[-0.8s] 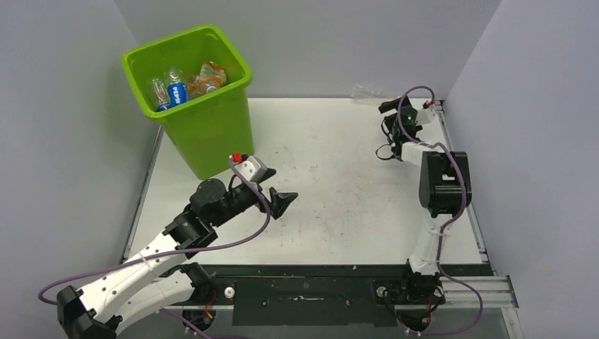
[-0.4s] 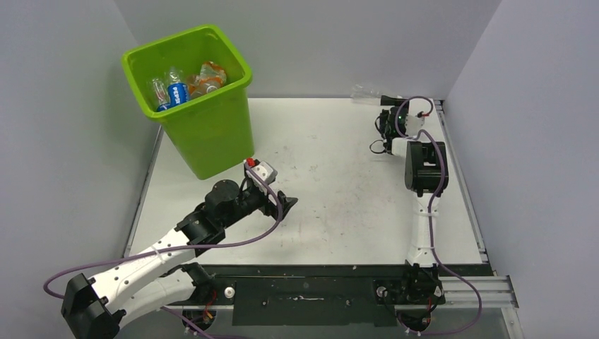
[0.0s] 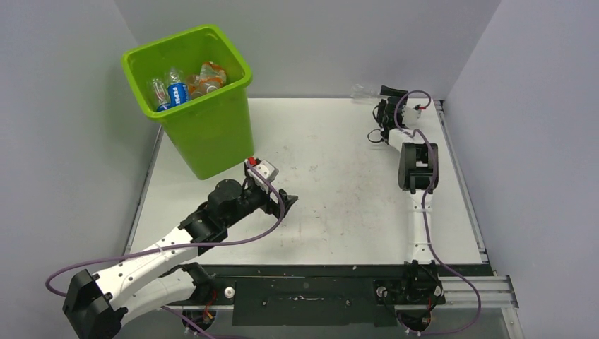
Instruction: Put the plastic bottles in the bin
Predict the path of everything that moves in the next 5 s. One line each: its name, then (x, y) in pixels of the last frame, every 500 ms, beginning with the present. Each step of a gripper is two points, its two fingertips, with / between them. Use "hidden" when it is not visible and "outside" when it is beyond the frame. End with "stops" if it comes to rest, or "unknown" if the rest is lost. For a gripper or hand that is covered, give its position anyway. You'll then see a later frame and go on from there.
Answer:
clear plastic bottle with blue-white cap: (373, 95) (373, 104) (373, 113) (348, 136) (340, 165) (337, 201) (335, 207) (335, 204) (315, 175) (211, 72) hidden
robot's left gripper: (275, 177)/(297, 196) (274, 177)/(296, 195) (271, 174)/(293, 193) (264, 168)/(286, 187) (272, 172)/(290, 188) (304, 147)/(318, 170) (323, 160)/(336, 176) (335, 173)/(338, 177) (321, 148)/(327, 153) (167, 43)/(183, 45) (164, 23)/(177, 23)
robot's right gripper: (383, 88)/(380, 107) (378, 91)/(376, 102) (376, 104)/(375, 112) (352, 123)/(355, 130) (335, 164)/(343, 160) (328, 204)/(335, 194) (325, 208)/(332, 197) (325, 208)/(331, 197) (326, 204)/(341, 182) (355, 190)/(374, 173) (352, 189)/(375, 179)

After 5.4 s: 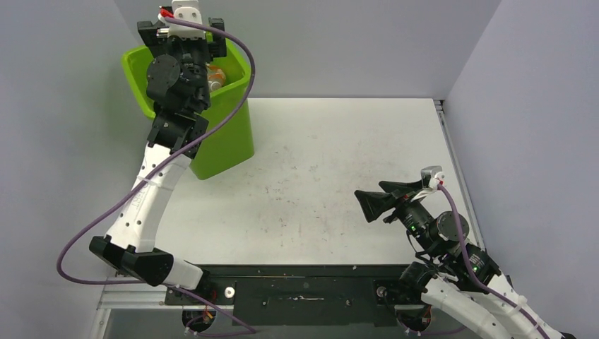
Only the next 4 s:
robot's left gripper: (163, 20)/(209, 18) (234, 98)/(275, 109) (240, 176)/(272, 187) (211, 183)/(241, 182) (201, 180)/(229, 177) (193, 180)/(221, 175) stops
robot's right gripper: (355, 190)/(378, 181) (353, 179)/(376, 177) (360, 165)/(385, 173) (355, 174)/(382, 181) (355, 178)/(382, 185) (370, 170)/(397, 177) (401, 182)/(426, 192) (397, 172)/(423, 181) (394, 171)/(420, 177)

